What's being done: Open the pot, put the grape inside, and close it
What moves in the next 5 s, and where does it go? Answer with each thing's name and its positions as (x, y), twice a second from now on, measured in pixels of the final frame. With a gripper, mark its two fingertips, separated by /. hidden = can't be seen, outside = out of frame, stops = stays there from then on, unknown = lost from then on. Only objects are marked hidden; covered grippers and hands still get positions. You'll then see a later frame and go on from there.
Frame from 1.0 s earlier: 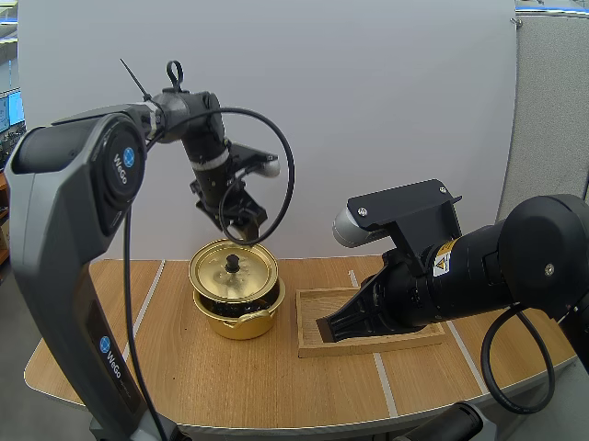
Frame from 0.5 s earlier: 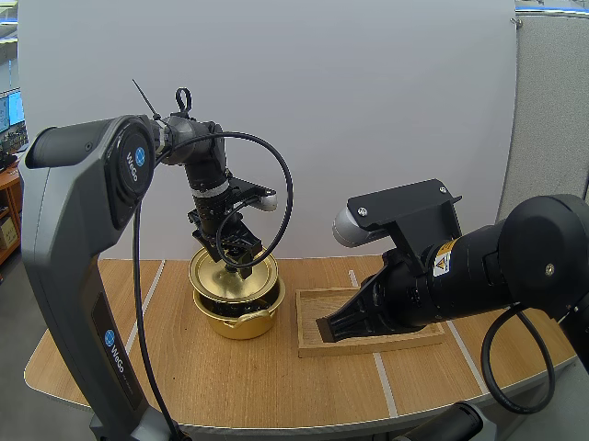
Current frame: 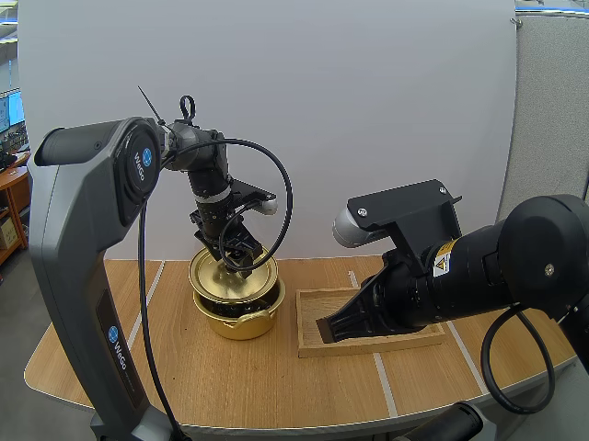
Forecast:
gold pot lid with black knob: (233, 271) (233, 272) (234, 274) (235, 277) (237, 279) (237, 287) stops
left gripper: (246, 277)/(231, 256) (240, 272)/(232, 260) (238, 271)/(232, 264) (239, 275)/(234, 267) (240, 277)/(235, 269) (241, 284)/(236, 277) (246, 289)/(236, 273) (243, 243)/(239, 219) (240, 198)/(243, 165) (217, 154)/(211, 118) (197, 182)/(180, 130)

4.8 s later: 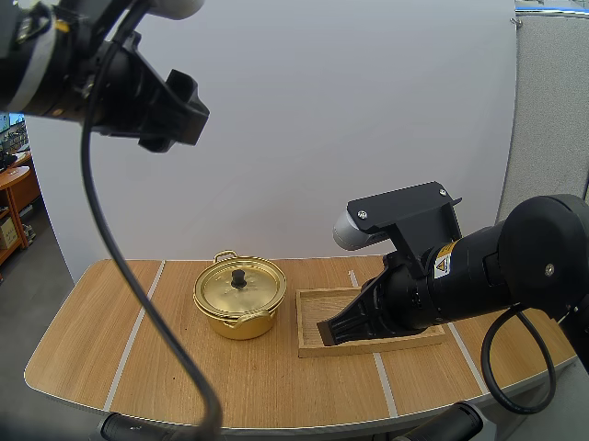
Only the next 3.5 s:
left gripper: (202, 129)/(191, 89) (188, 261)/(163, 191) (199, 329)/(155, 225) (194, 272)/(130, 230) (210, 317)/(150, 268) (216, 334)/(138, 295) (218, 344)/(118, 319) (221, 354)/(98, 343)
right gripper: (322, 334)/(324, 329) (326, 338)/(328, 331) (351, 315)/(383, 270) (363, 241)/(409, 203) (351, 319)/(407, 278) (348, 343)/(423, 307) (346, 353)/(442, 324) (345, 363)/(462, 341)

